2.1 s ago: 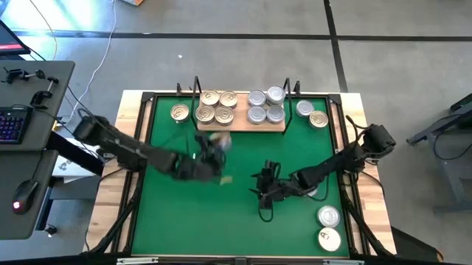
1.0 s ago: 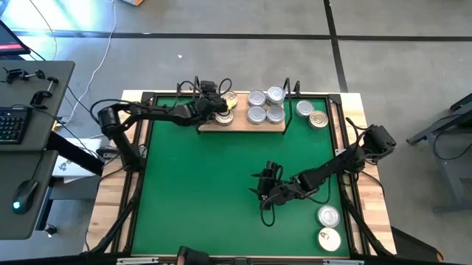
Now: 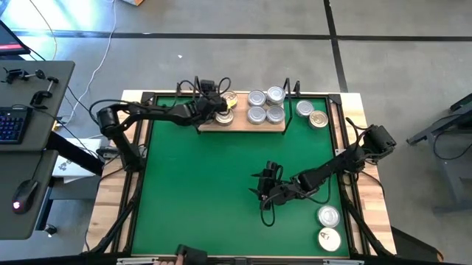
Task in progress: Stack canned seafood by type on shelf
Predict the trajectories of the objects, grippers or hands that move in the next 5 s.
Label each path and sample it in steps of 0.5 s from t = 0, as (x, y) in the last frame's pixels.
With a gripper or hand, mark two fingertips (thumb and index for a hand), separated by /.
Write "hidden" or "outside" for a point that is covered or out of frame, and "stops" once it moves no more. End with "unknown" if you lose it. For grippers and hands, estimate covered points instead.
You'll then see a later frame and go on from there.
gold-lidded can: hidden hidden hidden hidden hidden (209, 94) (209, 96) (209, 96) (209, 98) (208, 102) (208, 105)
hand on the left: (185, 264)/(181, 255) outside outside outside outside (171, 262)/(178, 245) (181, 264)/(188, 239) (182, 263)/(190, 232) (179, 260)/(186, 230) (183, 263)/(188, 239) (187, 264)/(189, 249)
robot's left gripper: (214, 84)/(215, 96) (208, 80)/(210, 92) (218, 75)/(223, 85) (221, 64)/(221, 64) (218, 73)/(218, 73) (219, 81)/(219, 81) (218, 85)/(217, 91) (217, 81)/(215, 95) (213, 84)/(210, 98) (214, 89)/(211, 99) (214, 87)/(212, 95)

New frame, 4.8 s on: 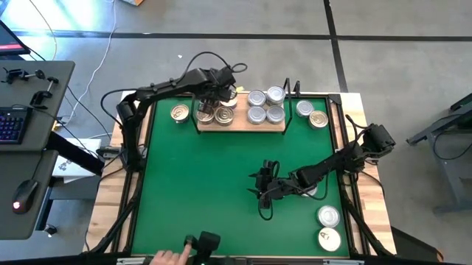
hand on the left: (186, 264)/(189, 245) (190, 264)/(190, 255) outside (181, 264)/(178, 255) (180, 264)/(177, 253) (180, 264)/(178, 253) (178, 264)/(176, 249) (177, 264)/(174, 250) (176, 264)/(174, 252) (175, 264)/(172, 251) (173, 264)/(175, 247)

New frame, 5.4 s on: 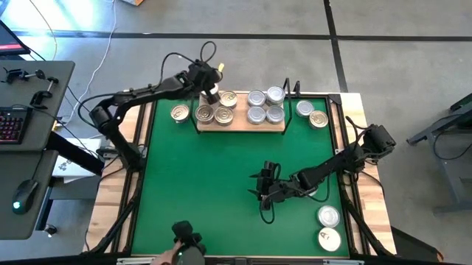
silver can: (308, 188) (308, 188) (308, 188) (308, 188) (307, 187) (306, 187) (289, 191) (262, 195) (259, 194) stops
robot's left gripper: (214, 79)/(214, 80) (214, 87)/(214, 87) (213, 92)/(213, 93) (216, 92)/(216, 92) (219, 100)/(219, 100) (216, 158)/(216, 158) (224, 177)/(224, 177) (231, 186)/(231, 186) (260, 195)/(260, 195) (258, 187)/(258, 187) (258, 187)/(258, 187)
robot's right gripper: (248, 189)/(249, 177) (247, 189)/(249, 177) (247, 189)/(249, 177) (247, 189)/(249, 177) (256, 190)/(258, 178) (305, 194)/(309, 186) (296, 194)/(297, 193) (258, 197)/(258, 197) (279, 199)/(279, 198) stops

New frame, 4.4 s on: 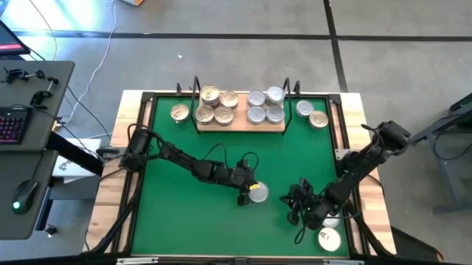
silver can: (258, 192) (258, 193) (258, 194) (256, 185) (261, 183) (261, 184) (255, 188) (252, 189) (251, 189) (251, 180) (252, 156)
robot's left gripper: (259, 186)/(259, 186) (259, 187)/(259, 187) (257, 186)/(257, 186) (253, 184)/(253, 184) (253, 184)/(253, 184) (249, 176)/(249, 176) (234, 173)/(234, 173) (246, 179)/(246, 179) (249, 179)/(249, 179) (235, 175)/(235, 175) (218, 177)/(218, 177)
robot's right gripper: (280, 199)/(280, 199) (278, 198)/(278, 198) (273, 202)/(273, 201) (268, 206)/(269, 196) (270, 195)/(271, 180) (268, 197)/(269, 182) (264, 212)/(262, 197) (263, 193)/(260, 179) (255, 192)/(251, 178) (253, 195)/(250, 187) (250, 162)/(250, 156)

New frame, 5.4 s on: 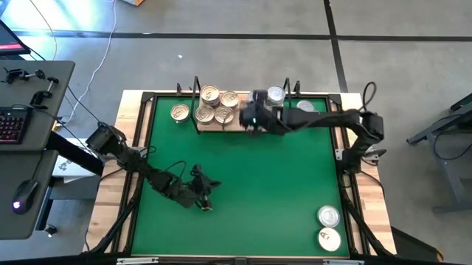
gold-lidded can: (329, 239) (329, 239) (329, 239) (329, 239) (329, 239) (329, 239) (329, 239) (329, 239) (322, 235) (303, 226) (286, 218)
robot's right gripper: (247, 111)/(248, 105) (252, 94)/(252, 88) (254, 99)/(254, 90) (254, 102)/(254, 92) (247, 126)/(248, 118) (271, 191)/(271, 188) (311, 225)/(312, 223) (328, 232)/(329, 227) (334, 234)/(334, 234) (323, 232)/(323, 232) (278, 209)/(278, 209)

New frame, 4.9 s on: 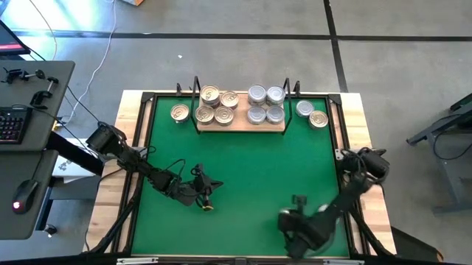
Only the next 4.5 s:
gold-lidded can: (288, 219) (276, 214) (271, 212) (271, 212) (262, 201) (250, 187) (245, 182) (244, 181) stops
robot's left gripper: (223, 184)/(223, 184) (223, 184)/(223, 184) (235, 188)/(235, 188) (270, 199)/(270, 199) (266, 195)/(266, 195) (253, 183)/(253, 183) (248, 175)/(248, 175) (245, 171)/(245, 171) stops
robot's right gripper: (289, 215)/(289, 215) (245, 175)/(245, 175) (281, 182)/(281, 182) (290, 219)/(290, 219) (271, 214)/(271, 214) (253, 198)/(253, 198) (254, 202)/(254, 202) stops

